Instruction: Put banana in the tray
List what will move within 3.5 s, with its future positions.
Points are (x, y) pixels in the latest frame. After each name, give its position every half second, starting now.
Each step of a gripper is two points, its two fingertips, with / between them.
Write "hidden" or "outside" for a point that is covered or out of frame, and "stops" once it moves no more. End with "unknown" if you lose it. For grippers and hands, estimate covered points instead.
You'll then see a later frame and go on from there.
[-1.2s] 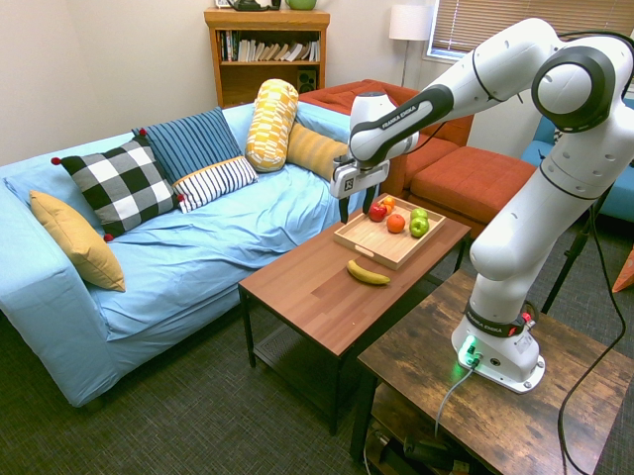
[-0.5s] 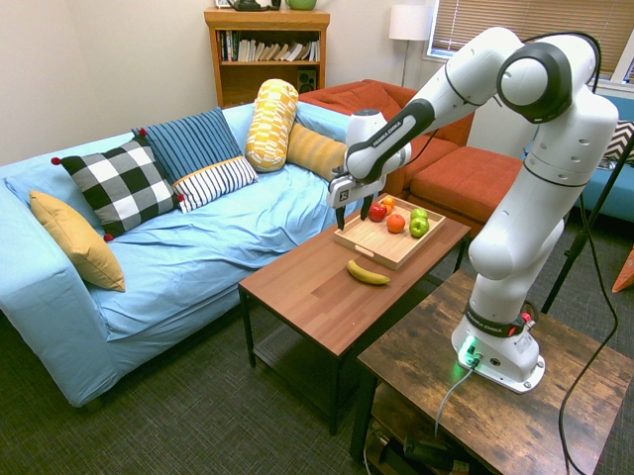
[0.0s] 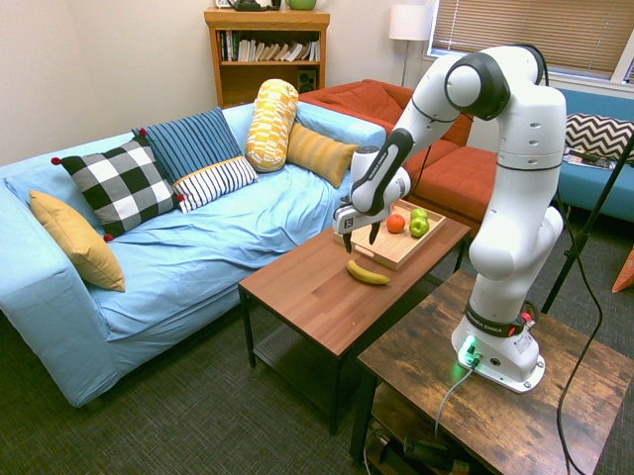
yellow banana: (367, 275) (367, 275) (367, 275) (367, 275) (367, 276) (370, 270) (376, 256) (383, 242)
robot gripper: (349, 252)/(371, 243) (352, 263)/(375, 255) (356, 275)/(378, 267) (356, 280)/(375, 273) (355, 280)/(369, 274) (358, 273)/(367, 268) (364, 258)/(373, 253) (370, 243)/(379, 239)

